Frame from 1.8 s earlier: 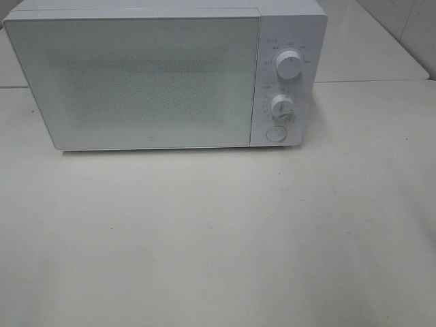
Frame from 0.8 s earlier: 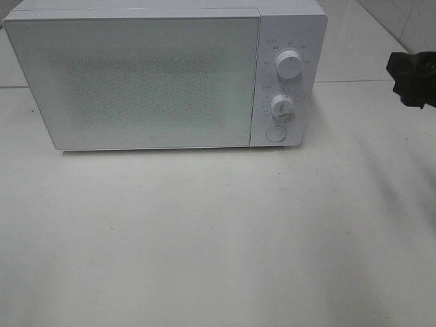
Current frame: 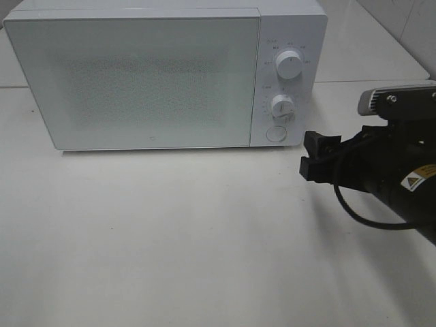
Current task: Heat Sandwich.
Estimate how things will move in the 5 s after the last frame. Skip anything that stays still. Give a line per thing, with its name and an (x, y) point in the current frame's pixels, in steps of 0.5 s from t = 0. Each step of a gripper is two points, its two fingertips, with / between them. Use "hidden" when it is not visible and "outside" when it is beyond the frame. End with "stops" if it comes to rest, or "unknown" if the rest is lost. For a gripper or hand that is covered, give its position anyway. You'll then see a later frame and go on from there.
black robot gripper: (309, 137)/(316, 137) (294, 155)/(301, 156) (300, 147)/(305, 150) (313, 138)/(314, 143) (312, 144)/(313, 150) (311, 151)/(311, 157) (298, 146)/(298, 151) (285, 140)/(285, 145) (277, 134)/(277, 140) (275, 131)/(275, 136) (275, 131)/(275, 136)

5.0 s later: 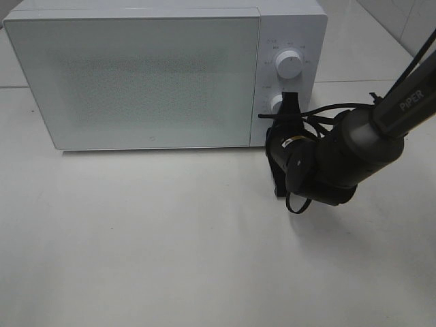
white microwave door: (140, 82) (140, 82) (124, 98) (98, 126) (73, 154) (63, 161) stops
black robot gripper: (275, 131)/(275, 136) (275, 130)/(275, 135) (275, 129)/(275, 135) (275, 129)/(275, 134) (275, 129)/(275, 134) (275, 128)/(275, 133) (274, 130)/(275, 136) (269, 133)/(271, 138) (255, 133)/(261, 153) (256, 172)/(266, 197) (272, 214)/(281, 236)

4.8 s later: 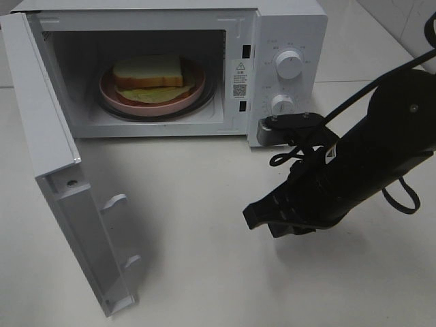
black robot gripper: (267, 210)/(278, 230) (281, 223)/(288, 249) (295, 237)/(298, 267) (288, 214)/(291, 270) (258, 165)/(263, 214) (227, 125)/(232, 164) (197, 109)/(204, 144) (178, 101)/(185, 133) (169, 98)/(176, 128) (167, 103)/(172, 121) (170, 107)/(173, 118)

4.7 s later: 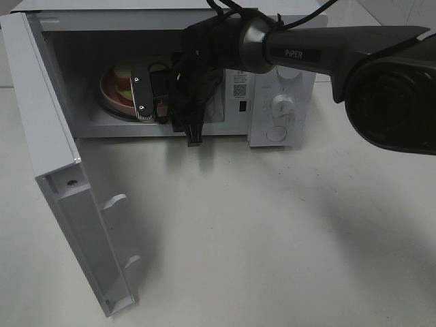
pink plate with sandwich: (153, 87) (156, 89) (159, 92) (162, 95) (162, 101) (162, 107) (176, 117) (199, 130) (223, 145) (247, 160) (282, 156)
black robot gripper: (167, 106)/(171, 118) (171, 108)/(174, 119) (175, 110)/(178, 119) (179, 112)/(181, 120) (183, 119)/(185, 128) (187, 127)/(189, 135) (208, 137)/(210, 147) (236, 153)/(239, 163) (262, 177)/(267, 186) (286, 204)/(295, 211) (317, 199)/(324, 211)

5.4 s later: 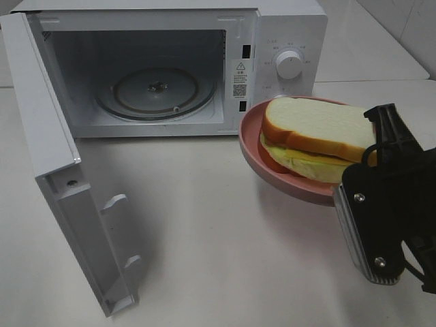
pink plate with sandwich: (320, 151) (375, 142) (418, 139) hidden hidden hidden hidden hidden (435, 235) (435, 229) (435, 225)
black robot gripper: (347, 186)/(352, 198) (390, 172)/(392, 184) (423, 170)/(424, 182) outside outside (435, 221)/(435, 233) (434, 228)/(431, 240) (433, 235)/(427, 248) (432, 239)/(421, 254) (426, 228)/(408, 245) (426, 222)/(402, 240)

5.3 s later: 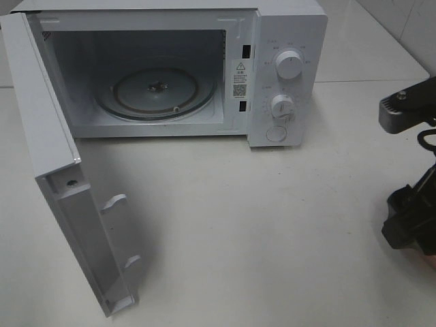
black robot gripper: (433, 225)/(407, 244) (435, 228)/(424, 251) outside outside outside outside outside outside outside outside outside

